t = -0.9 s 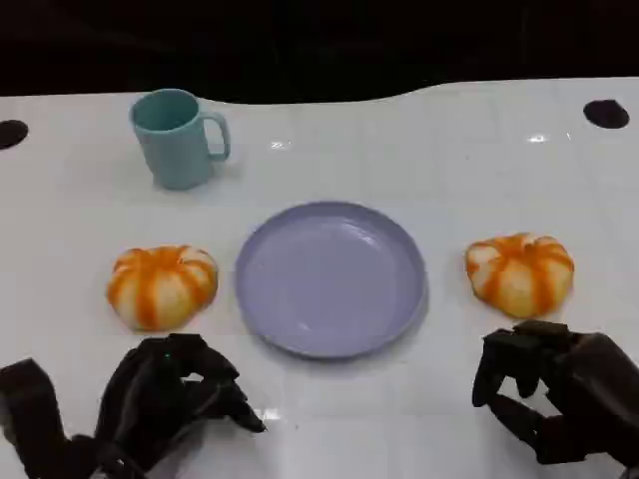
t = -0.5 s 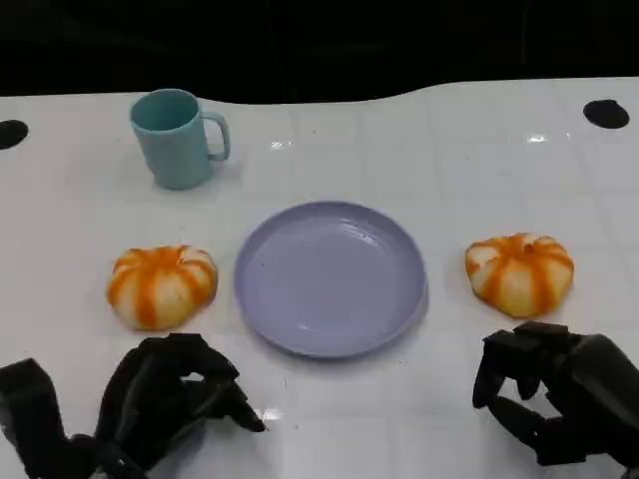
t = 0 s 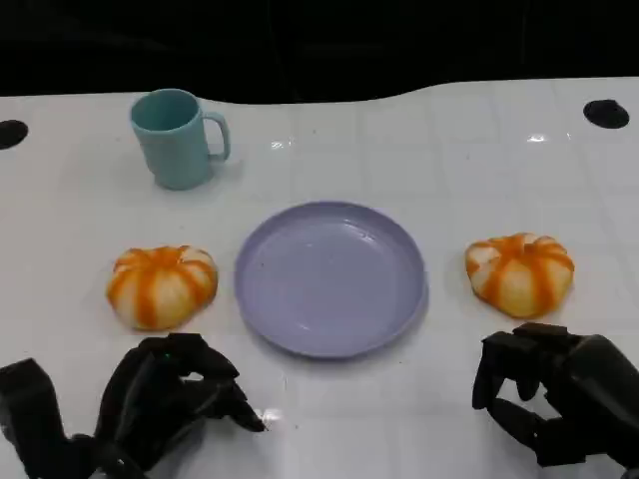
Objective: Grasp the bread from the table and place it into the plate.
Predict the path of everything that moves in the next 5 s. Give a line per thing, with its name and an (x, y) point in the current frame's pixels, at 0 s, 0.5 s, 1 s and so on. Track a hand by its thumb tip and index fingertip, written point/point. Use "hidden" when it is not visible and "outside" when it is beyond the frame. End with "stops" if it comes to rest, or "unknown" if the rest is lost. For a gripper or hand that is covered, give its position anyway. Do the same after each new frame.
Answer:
orange striped bread: (519, 274) (519, 274) (519, 274) (519, 274) (519, 274) (519, 274) (519, 270) (526, 274) (512, 241) (467, 210) (404, 215)
right robot hand: (488, 403)/(476, 407) (496, 377)/(473, 356) (505, 351)/(470, 305) (525, 338)/(481, 263) (533, 329)/(479, 237) (528, 329)/(473, 242) (523, 322)/(476, 244) (520, 316)/(485, 263) (496, 285)/(477, 238) (452, 256)/(434, 205) (397, 261)/(374, 213)

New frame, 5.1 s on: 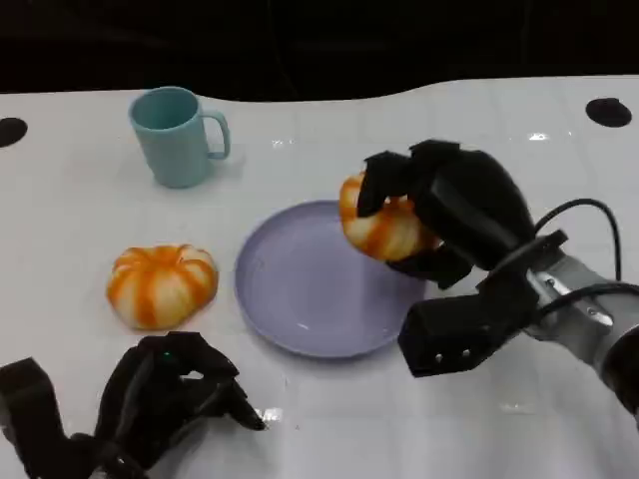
orange striped bread: (391, 216) (372, 234) (353, 252) (341, 276) (341, 282) stops
right robot hand: (386, 262)/(361, 215) (371, 279)/(340, 223) (356, 296)/(318, 231) (339, 298)/(300, 221) (348, 298)/(310, 212) (385, 321)/(345, 249) (419, 365)/(395, 315) (452, 412)/(447, 386) (470, 438)/(480, 426) stops

